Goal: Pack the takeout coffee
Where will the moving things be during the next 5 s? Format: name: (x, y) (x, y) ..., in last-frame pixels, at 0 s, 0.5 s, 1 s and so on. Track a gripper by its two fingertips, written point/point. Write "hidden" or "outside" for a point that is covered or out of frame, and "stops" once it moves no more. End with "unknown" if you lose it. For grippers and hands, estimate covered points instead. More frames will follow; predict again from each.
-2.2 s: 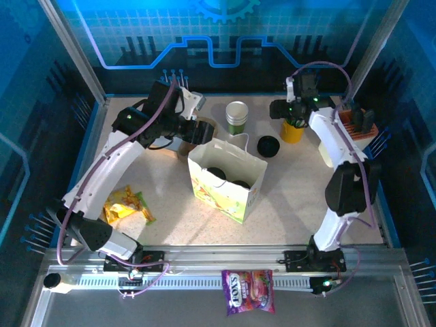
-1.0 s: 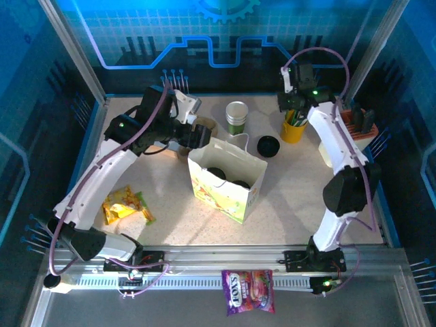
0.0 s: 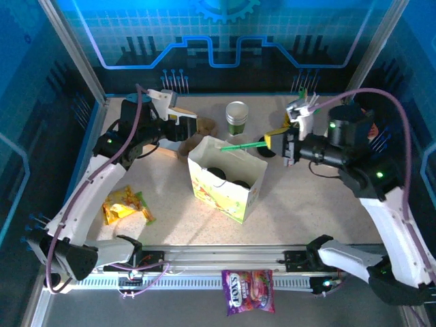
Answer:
green wrapped straw: (248, 145) (237, 163) (228, 177) stops
white wrapped straw: (303, 113) (303, 113) (303, 113) (303, 113) (303, 113) (303, 113) (303, 113) (303, 113) (305, 110) (289, 98) (253, 120)
robot's left gripper: (177, 118)/(195, 122) (179, 118)/(197, 122) (183, 119)/(199, 122) (191, 119)/(206, 119) (192, 118)/(207, 118) (192, 118)/(207, 118) (192, 119)/(207, 119) (192, 119)/(207, 120) (192, 120)/(207, 120) (192, 120)/(207, 120) (189, 119)/(204, 119)
robot's right gripper: (266, 136)/(267, 135) (230, 154)/(233, 152) (253, 133)/(259, 130) (296, 106)/(306, 108) (306, 105)/(316, 107) (311, 108)/(319, 110) (313, 107)/(314, 107) (313, 100)/(313, 100) (317, 88)/(318, 88) (309, 74)/(310, 74) (270, 101)/(270, 101)

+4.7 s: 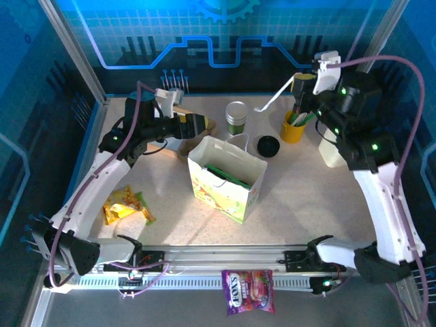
green wrapped straw: (228, 177) (228, 177) (227, 177) (219, 176) stops
white wrapped straw: (278, 93) (237, 138) (246, 163) (232, 172) (220, 173) stops
robot's left gripper: (192, 120)/(207, 121) (187, 117)/(202, 118) (186, 117)/(202, 119) (186, 118)/(202, 119) (186, 118)/(202, 120) (171, 118)/(191, 116) (161, 131)/(179, 126) (159, 134)/(177, 132) (160, 137)/(173, 136) (160, 134)/(169, 133) (158, 135)/(174, 134)
robot's right gripper: (296, 78)/(296, 78) (252, 115)/(252, 115) (249, 142)/(250, 141) (224, 155)/(225, 153) (220, 148)/(225, 142) (262, 117)/(276, 113) (271, 119)/(285, 119) stops

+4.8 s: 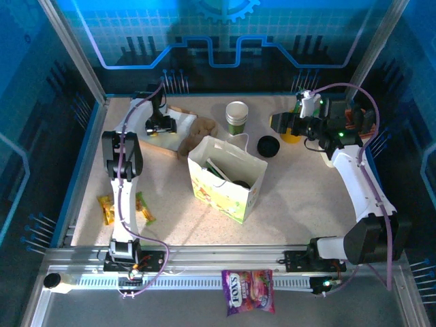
white paper napkin: (167, 129) (167, 129) (167, 128) (166, 127) (163, 125) (158, 115) (170, 107) (187, 100) (225, 134) (231, 144) (235, 151)
robot's left gripper: (158, 135)/(172, 133) (160, 137)/(173, 136) (161, 136)/(170, 135) (160, 135)/(166, 134) (158, 134)/(163, 133) (154, 122)/(156, 122) (142, 103)/(144, 104) (171, 109)/(172, 110) (213, 133)/(214, 135) (220, 148)/(222, 154) (214, 145)/(218, 156)
robot's right gripper: (271, 119)/(285, 120) (270, 121)/(284, 122) (270, 122)/(284, 123) (270, 123)/(284, 124) (269, 123)/(284, 124) (269, 123)/(284, 124) (269, 123)/(283, 124) (270, 123)/(284, 122) (272, 131)/(287, 130) (274, 135)/(290, 134) (272, 136)/(288, 135)

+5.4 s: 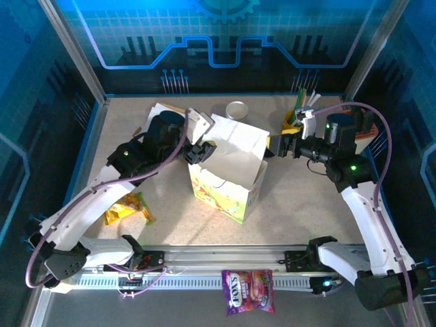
white paper napkin: (234, 152) (231, 154) (227, 159) (226, 166) (225, 168) (225, 168) (227, 168) stops
robot's left gripper: (197, 128)/(212, 143) (186, 124)/(204, 134) (173, 120)/(192, 126) (173, 122)/(192, 128) (173, 124)/(191, 129) (171, 124)/(190, 130) stops
robot's right gripper: (268, 137)/(282, 133) (254, 142)/(257, 141) (245, 157)/(245, 157) (236, 174)/(238, 170) (225, 170)/(227, 167) (226, 170)/(227, 168) (225, 153)/(233, 142) (214, 144)/(219, 137) (212, 147)/(212, 146) (215, 154)/(215, 153) (218, 155)/(220, 152)

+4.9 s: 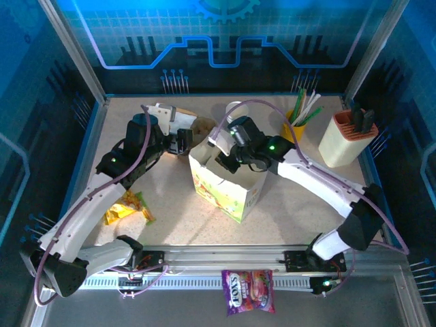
white paper napkin: (166, 127) (166, 127) (166, 127) (166, 127) (166, 127) (166, 127) (166, 126) (166, 125) (160, 115) (156, 103) (190, 82)
robot's left gripper: (170, 127)/(189, 131) (162, 124)/(180, 122) (151, 125)/(169, 121) (157, 137)/(176, 137) (162, 140)/(177, 141) (164, 139)/(174, 140) (164, 139)/(171, 139) (165, 136)/(169, 136) (163, 130)/(166, 130) (157, 112)/(158, 112) (187, 103)/(189, 104)
robot's right gripper: (218, 158)/(219, 156) (221, 147)/(226, 140) (264, 130)/(282, 120) (269, 139)/(287, 130) (266, 142)/(283, 134) (266, 143)/(282, 135) (265, 145)/(282, 138) (265, 146)/(281, 138) (265, 146)/(281, 138) (264, 146)/(280, 138) (261, 140)/(277, 132)

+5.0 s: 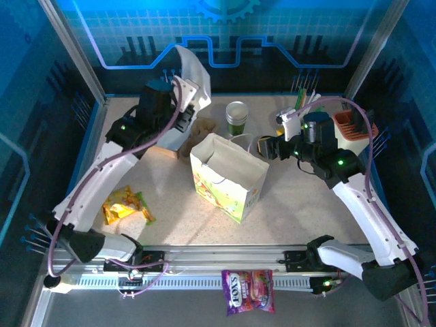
white paper napkin: (190, 82) (223, 114) (229, 130) (231, 134) (232, 136) (237, 134) (239, 137) (238, 144) (239, 151) (238, 159) (234, 163)
robot's left gripper: (186, 103)/(188, 104) (212, 130)/(213, 132) (213, 142)/(214, 146) (213, 145)/(214, 149) (214, 146)/(215, 150) (213, 138)/(218, 152) (195, 122)/(209, 141) (173, 109)/(193, 124) (166, 107)/(187, 119) (166, 108)/(187, 118) (161, 108)/(182, 115)
robot's right gripper: (261, 140)/(277, 132) (269, 137)/(286, 130) (267, 140)/(283, 133) (252, 125)/(265, 123) (243, 117)/(251, 117) (250, 109)/(250, 109) (239, 113)/(239, 113) (239, 124)/(239, 124) (234, 132)/(234, 131) (215, 152)/(215, 152) (212, 156)/(214, 154)

